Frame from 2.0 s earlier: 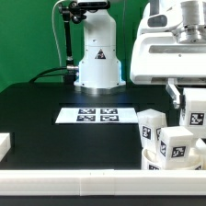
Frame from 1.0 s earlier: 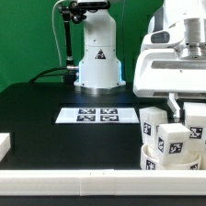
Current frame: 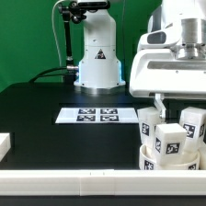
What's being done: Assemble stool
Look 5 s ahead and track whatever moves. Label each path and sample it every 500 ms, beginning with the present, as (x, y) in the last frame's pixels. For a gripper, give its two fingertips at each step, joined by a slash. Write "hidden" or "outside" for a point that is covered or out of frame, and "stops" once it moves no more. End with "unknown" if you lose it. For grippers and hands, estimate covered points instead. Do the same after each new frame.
gripper: (174, 122)/outside (161, 106)/(203, 107) (155, 94)/(199, 93) (152, 98)/(196, 97) (149, 100)/(192, 98) (161, 101)/(201, 103) (166, 102)/(204, 106) (174, 114)/outside (180, 117)/(203, 122) (181, 118)/(201, 121) (181, 118)/(195, 123)

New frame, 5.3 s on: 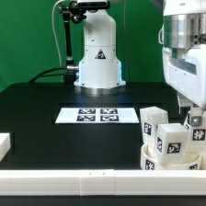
gripper: (186, 117)/(194, 123) (192, 118)/(192, 124) (194, 117)/(192, 126) (200, 108)/outside (194, 110)/outside (192, 113)/outside (187, 115)/outside (190, 118)/outside (199, 117)/outside (193, 121)/outside (190, 123)/(204, 120)

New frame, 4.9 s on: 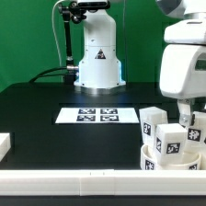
white tagged stool leg: (196, 134) (195, 136) (192, 136) (190, 137) (188, 137) (187, 137) (186, 136) (183, 136) (179, 136) (178, 136) (178, 136)
white tagged stool leg: (170, 145) (167, 142) (158, 139) (154, 138) (160, 141) (165, 145) (159, 141) (151, 135) (147, 134) stops
white tagged stool leg: (154, 129) (155, 127) (160, 126) (163, 125) (161, 127) (159, 128) (164, 128) (172, 126) (175, 126) stops
round white stool seat: (171, 159) (169, 157) (167, 155) (167, 155) (170, 157) (171, 159) (171, 157) (169, 155) (168, 154) stops
gripper: (190, 124)/outside (191, 123)/(201, 121) (188, 122)/(204, 121) (181, 122)/(202, 123) (184, 122)/(204, 124) (184, 122)/(199, 125) (187, 122)/(197, 124) (189, 122)/(190, 124) (193, 123)/(184, 125) (198, 113)/(190, 116) (196, 107)/(201, 109)

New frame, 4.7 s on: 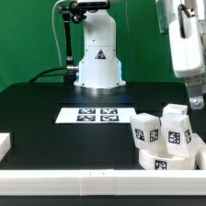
white tagged stool leg: (178, 136) (178, 136) (178, 136) (178, 136) (178, 136) (178, 136) (178, 136) (178, 136) (176, 137) (174, 138) (174, 139)
white tagged stool leg: (147, 134) (147, 134) (147, 134) (147, 134) (147, 134) (147, 134) (147, 134) (147, 134) (146, 134) (144, 135) (143, 135)
gripper: (201, 106)/(198, 109) (191, 108)/outside (182, 106)/outside (175, 107)/outside (173, 108)/outside (168, 108)/outside (170, 113)/(204, 109) (177, 119)/(197, 111) (173, 127)/(191, 118) (177, 130)/(187, 125) (174, 129)/(188, 126)

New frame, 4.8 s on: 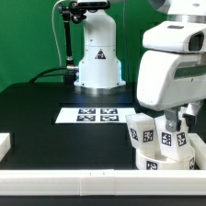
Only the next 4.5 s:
white tagged stool leg: (173, 139) (176, 139) (179, 140) (183, 141) (186, 142) (189, 143) (192, 145) stops
white tagged stool leg: (143, 135) (143, 135) (144, 135) (146, 136) (147, 136) (148, 137) (150, 138) (152, 138) (153, 138) (151, 142)
white tagged stool leg: (175, 127) (175, 127) (175, 127) (175, 127) (176, 128) (179, 130) (179, 131) (177, 130) (175, 129) (169, 130)
round white stool seat: (165, 157) (165, 157) (166, 157) (167, 157) (168, 158) (170, 159) (172, 161) (171, 160) (171, 160) (170, 163)
gripper: (176, 129)/(187, 125) (173, 128)/(189, 127) (168, 127)/(190, 129) (171, 126)/(190, 131) (174, 125)/(189, 131) (177, 126)/(183, 132) (187, 127)/(184, 132) (192, 126)/(188, 132) (196, 127)/(188, 131) (199, 119)/(190, 125)

